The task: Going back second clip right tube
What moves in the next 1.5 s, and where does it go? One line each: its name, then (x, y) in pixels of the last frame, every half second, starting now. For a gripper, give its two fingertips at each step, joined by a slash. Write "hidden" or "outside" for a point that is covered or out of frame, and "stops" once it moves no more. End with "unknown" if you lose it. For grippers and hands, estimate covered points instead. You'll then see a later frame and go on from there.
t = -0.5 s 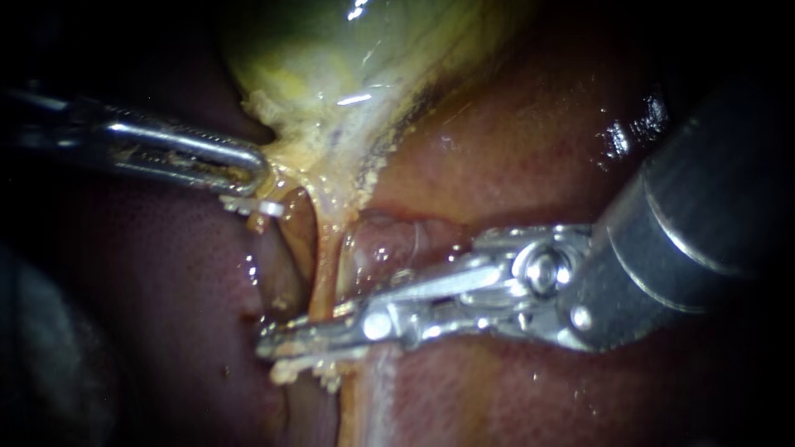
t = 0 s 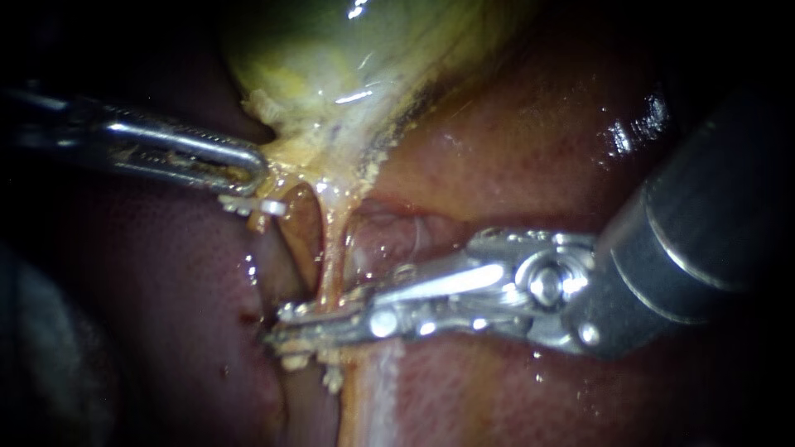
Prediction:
white surgical clip: (322, 315) (347, 307) stops
right gripper: (276, 319)/(267, 340) (345, 266)/(312, 325) (425, 240)/(410, 315) (473, 225)/(468, 309)

